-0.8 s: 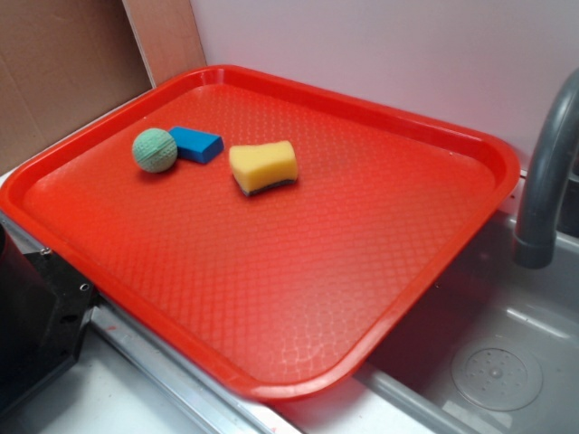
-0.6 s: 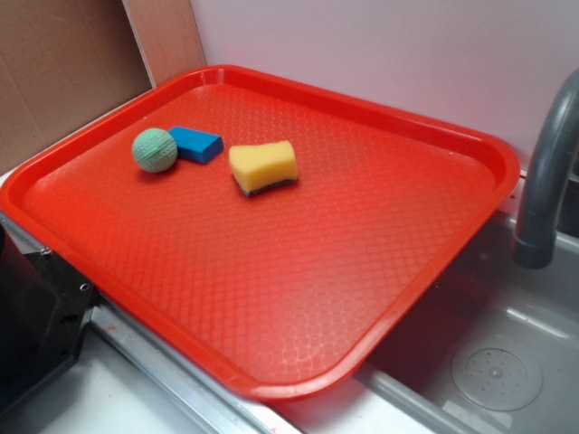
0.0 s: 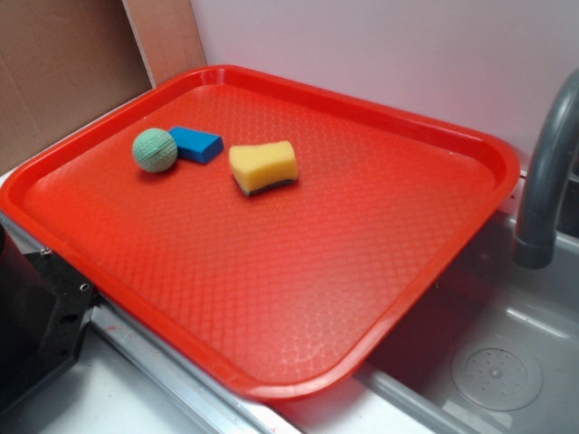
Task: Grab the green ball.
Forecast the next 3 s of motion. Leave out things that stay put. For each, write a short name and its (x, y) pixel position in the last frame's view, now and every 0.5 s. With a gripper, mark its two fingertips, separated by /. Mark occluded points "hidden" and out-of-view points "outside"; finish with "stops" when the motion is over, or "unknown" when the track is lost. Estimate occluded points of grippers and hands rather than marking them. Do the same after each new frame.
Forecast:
green ball: (155, 150) (155, 150) (155, 150) (155, 150) (151, 152) (148, 151) (144, 128)
robot's right gripper: outside outside/(38, 11) (58, 70)/(114, 78) (127, 111)/(182, 120) (149, 146)/(199, 157) (156, 155)/(188, 162) (149, 136)/(175, 142)

